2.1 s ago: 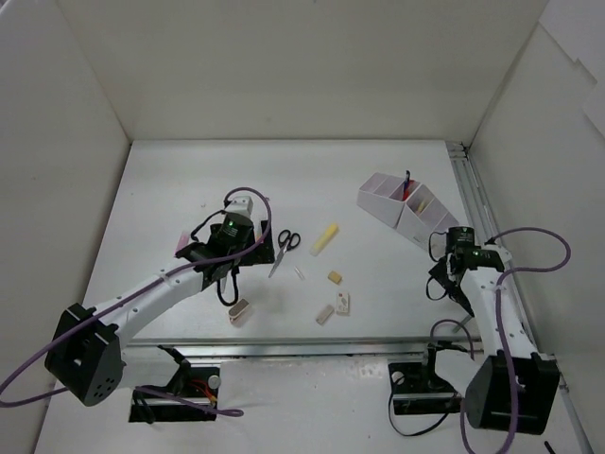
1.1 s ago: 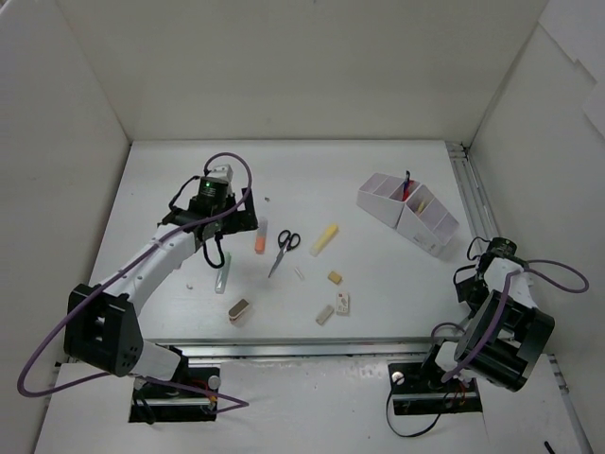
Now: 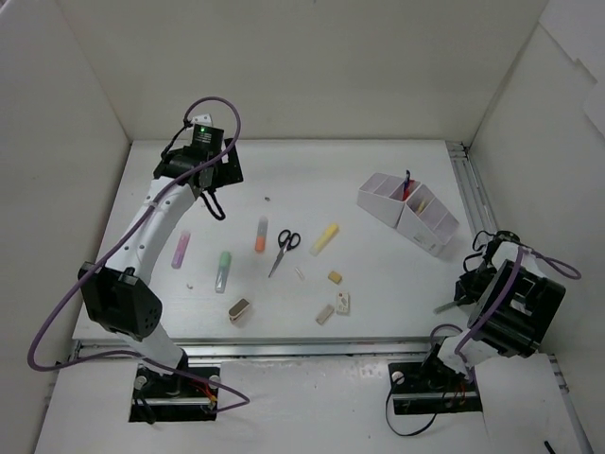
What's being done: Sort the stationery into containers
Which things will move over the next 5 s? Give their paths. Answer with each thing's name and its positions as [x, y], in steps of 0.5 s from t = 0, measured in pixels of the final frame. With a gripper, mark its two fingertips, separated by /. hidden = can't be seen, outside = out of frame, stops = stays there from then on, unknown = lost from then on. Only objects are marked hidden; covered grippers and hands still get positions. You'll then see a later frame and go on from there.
thin green pen: [449, 305] [427, 283] [395, 262] [377, 256] [377, 257] hidden hidden hidden hidden hidden hidden
robot's left gripper: [198, 184]/[232, 177] [188, 191]/[223, 182] [194, 204]/[229, 197] [189, 209]/[223, 201] [190, 213]/[223, 205] [207, 220]/[240, 213] [246, 226]/[278, 221] [281, 262]/[307, 255] [290, 275]/[304, 270] [296, 276]/[300, 274] [291, 256]/[292, 255]
robot's right gripper: [456, 301]/[457, 303] [432, 275]/[433, 275] [403, 255]/[405, 256] [369, 252]/[370, 252] [366, 258]/[375, 253] [377, 267]/[378, 267] [379, 241]/[381, 241] [398, 253]/[400, 253] [398, 252]/[400, 252] [398, 254]/[400, 254] [377, 263]/[378, 262]

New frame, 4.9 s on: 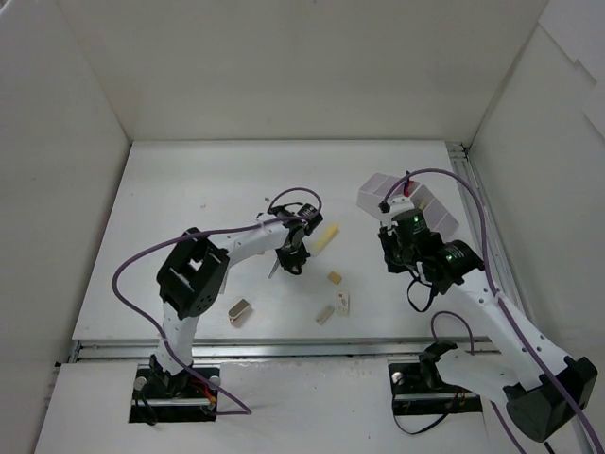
thin green pen: hidden [334, 254] [311, 238] [300, 224] [298, 222] [297, 220] [297, 220] [297, 217] [295, 210] [300, 206] [308, 208]
robot's left gripper: [294, 268]/[295, 267] [291, 192]/[292, 192] [292, 193]/[293, 193] [292, 191]/[293, 190] [290, 192]/[291, 192] [289, 190]/[290, 189] [287, 189]/[288, 189] [287, 191]/[288, 191] [290, 189]/[291, 189] [301, 190]/[302, 190] [306, 199]/[307, 199]
robot's right gripper: [386, 259]/[387, 258] [337, 272]/[338, 271] [314, 256]/[315, 255] [304, 246]/[305, 245] [301, 238]/[302, 237] [301, 238]/[302, 237] [302, 237]/[303, 236] [301, 235]/[302, 234] [296, 224]/[297, 223] [299, 220]/[301, 219] [315, 227]/[317, 226]

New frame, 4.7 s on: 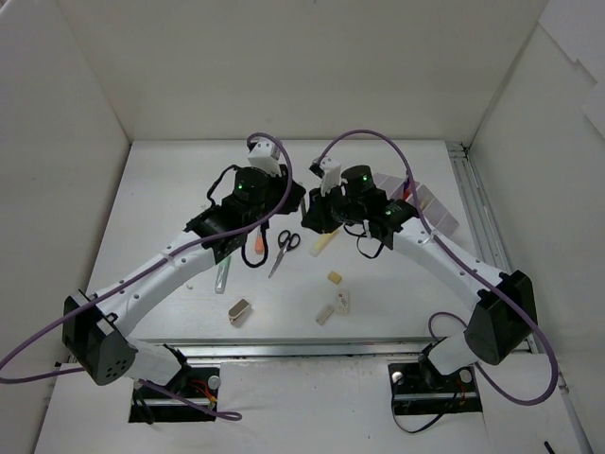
thin green pen: [303, 208] [310, 208] [325, 192] [360, 140] [403, 151] [426, 164] [427, 175] hidden hidden hidden [422, 205]
clear pen cap: hidden hidden [324, 176] [367, 124] [408, 137] [430, 152] [429, 164] hidden hidden hidden [424, 201]
robot's left gripper: [304, 193]/[305, 193] [308, 199]/[309, 199] [319, 200]/[320, 201] [315, 278]/[315, 278] [262, 227]/[297, 231] [213, 238]/[248, 234] [211, 238]/[244, 233] [210, 240]/[243, 234] [208, 241]/[242, 236] [199, 247]/[231, 239] [184, 257]/[216, 245]
robot's right gripper: [302, 222]/[304, 221] [317, 226]/[318, 225] [321, 222]/[322, 221] [352, 151]/[354, 150] [400, 159]/[402, 158] [423, 185]/[425, 185] [420, 192]/[422, 192] [415, 197]/[426, 198] [385, 191]/[418, 188] [318, 226]/[349, 224] [313, 228]/[342, 231]

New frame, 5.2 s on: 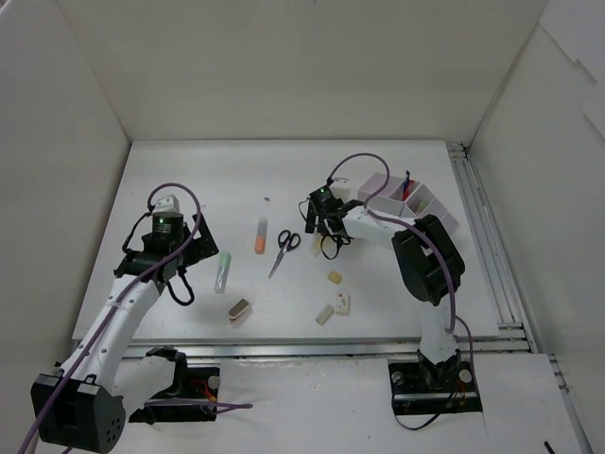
yellow highlighter: [324, 239] [329, 240] [344, 231] hidden [384, 155] [383, 167] [383, 180] [386, 179] [387, 186] stops
robot's left gripper: [181, 258]/[212, 245] [176, 263]/[207, 249] [175, 264]/[206, 249] [177, 254]/[208, 240] [177, 244]/[207, 230] [170, 243]/[199, 228] [169, 242]/[198, 227] [168, 242]/[198, 227] [167, 243]/[197, 227] [160, 252]/[189, 233] [160, 270]/[187, 248]
robot's right gripper: [315, 229]/[340, 233] [326, 232]/[330, 233] [334, 216]/[339, 216] [416, 180]/[422, 180] [389, 146]/[394, 145] [377, 160]/[381, 159] [379, 171]/[384, 170] [383, 166]/[387, 165] [382, 172]/[393, 169] [355, 168]/[384, 158] [262, 197]/[290, 183]

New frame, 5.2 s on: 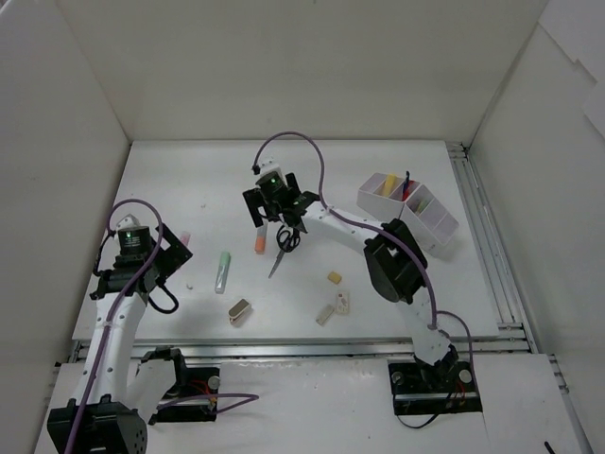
orange highlighter: [261, 236] [263, 236] [264, 239] [257, 248] [255, 244] [253, 240] [250, 236] [250, 235] [250, 235] [282, 216] [341, 178]
robot's left gripper: [160, 276]/[186, 253] [163, 277]/[188, 254] [169, 270]/[195, 250] [225, 249]/[247, 244] [245, 246]/[257, 245] [253, 243]/[254, 243] [248, 239]/[250, 239] [249, 237]/[250, 237] [249, 236]/[251, 236] [232, 233]/[253, 237] [206, 236]/[231, 233]
robot's right gripper: [257, 215]/[285, 204] [251, 237]/[277, 228] [267, 240]/[271, 237] [257, 253]/[259, 247] [258, 252]/[259, 246] [256, 249]/[258, 244] [253, 254]/[261, 232] [263, 257]/[270, 232] [260, 250]/[261, 245] [286, 238]/[287, 232] [381, 172]/[382, 167]

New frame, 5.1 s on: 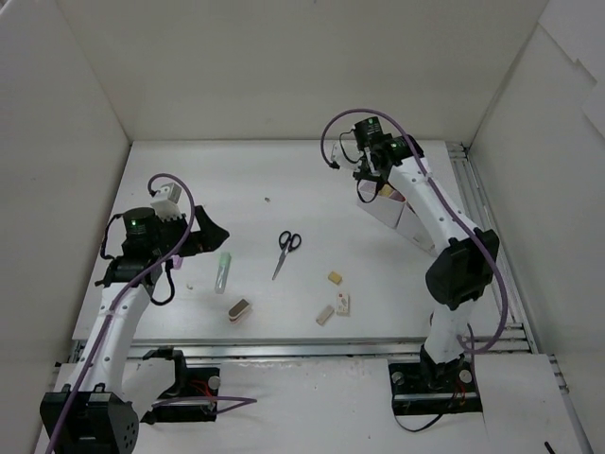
orange highlighter: [357, 167] [395, 168] [397, 173] [393, 179] [393, 183] [392, 186] [392, 187] hidden hidden hidden [392, 187]
robot's left gripper: [200, 237]/[226, 232] [192, 236]/[219, 230] [190, 239]/[216, 232] [190, 240]/[216, 232] [190, 240]/[216, 232] [191, 240]/[217, 233] [192, 240]/[218, 232] [196, 255]/[226, 247] [212, 275]/[234, 270] [224, 273]/[230, 272] [237, 266]/[241, 266]
robot's right gripper: [390, 173]/[392, 167] [410, 168]/[409, 162] [406, 175]/[404, 170] [403, 176]/[401, 171] [401, 180]/[400, 175] [395, 192]/[388, 177] [391, 181]/[383, 150] [355, 183]/[387, 163] [364, 188]/[400, 188] [377, 187]/[411, 194] [356, 200]/[389, 200]

